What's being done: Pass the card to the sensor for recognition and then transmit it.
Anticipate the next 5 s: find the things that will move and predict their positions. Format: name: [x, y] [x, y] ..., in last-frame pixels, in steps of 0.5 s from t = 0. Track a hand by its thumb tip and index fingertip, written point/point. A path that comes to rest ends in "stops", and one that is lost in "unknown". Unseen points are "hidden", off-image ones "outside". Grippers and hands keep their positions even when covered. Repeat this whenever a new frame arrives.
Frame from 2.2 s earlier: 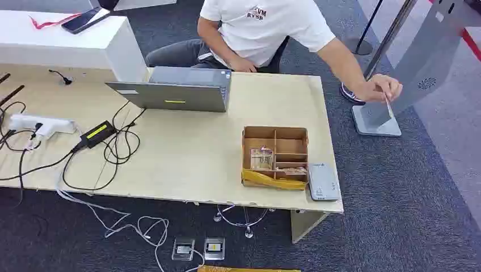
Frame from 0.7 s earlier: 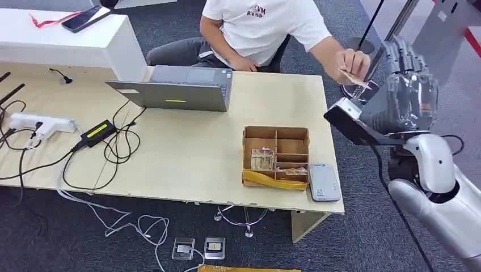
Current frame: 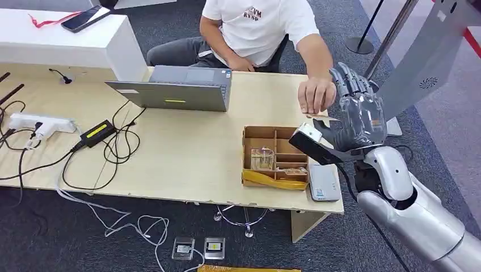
yellow printed card: [322, 117] [319, 113] [316, 126] [315, 132] [327, 146] [342, 163] [334, 171] [323, 178] [318, 180] [317, 179] [323, 166]
robot hand: [314, 122]/[332, 71] [322, 114]/[318, 107] [321, 121]/[315, 118] [321, 127]/[315, 124] [332, 144]/[326, 140] [345, 163]/[340, 159] [339, 169]/[334, 167] [327, 177]/[322, 175] [323, 179]/[318, 177] [322, 179]/[316, 177] [328, 165]/[323, 162]
human hand on the right: [309, 110]/[304, 113] [310, 111]/[306, 113] [242, 69]/[243, 77] [236, 79]/[238, 86] [235, 80]/[237, 87] stops

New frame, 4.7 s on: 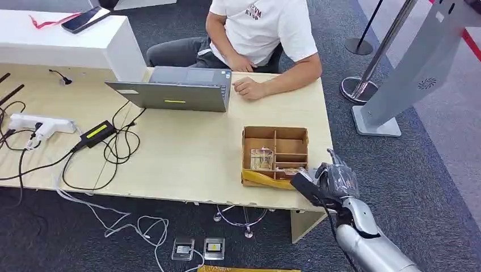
yellow printed card: [317, 178] [328, 158] [348, 102] [327, 81] [297, 80] [258, 99] [255, 103] [252, 106] stops
robot hand: [322, 178]/[316, 176] [332, 156]/[327, 153] [351, 100]/[346, 95] [330, 81]/[326, 75] [309, 78]/[308, 65] [323, 86]/[334, 43] [313, 122]/[316, 74] [302, 157]/[297, 106] [287, 185]/[286, 129] [285, 190]/[285, 142] [286, 193]/[287, 149]
human hand on the right: [234, 83]/[235, 90] [234, 83]/[235, 89] [265, 68]/[262, 79] [323, 80]/[318, 89] [295, 78]/[292, 83] [261, 95]/[259, 102] [258, 99]/[254, 108] [255, 104]/[250, 115] stops

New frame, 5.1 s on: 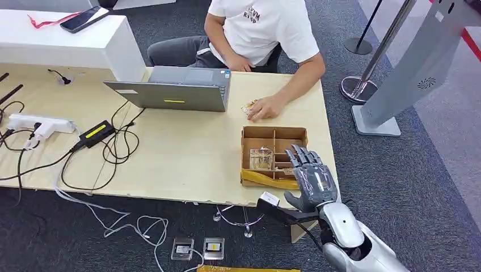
pale pink card: [292, 171] [292, 171] [292, 171] [292, 171] [294, 167] [295, 164] [297, 163] [297, 138] [297, 112] [299, 95] [310, 109]
robot hand: [286, 194]/[287, 150] [292, 190]/[295, 148] [294, 184]/[299, 143] [292, 182]/[296, 143] [295, 171]/[296, 163] [298, 166]/[298, 159] [301, 165]/[300, 157] [301, 136]/[300, 128] [302, 107]/[300, 99] [307, 84]/[309, 71] [331, 84]/[353, 53]
human hand on the right: [253, 106]/[248, 118] [251, 106]/[248, 118] [247, 105]/[248, 118] [247, 104]/[248, 117] [247, 103]/[248, 117] [248, 102]/[248, 117] [251, 101]/[250, 113] [266, 97]/[266, 108] [281, 93]/[282, 103] [295, 92]/[297, 101] [310, 106]/[307, 112]

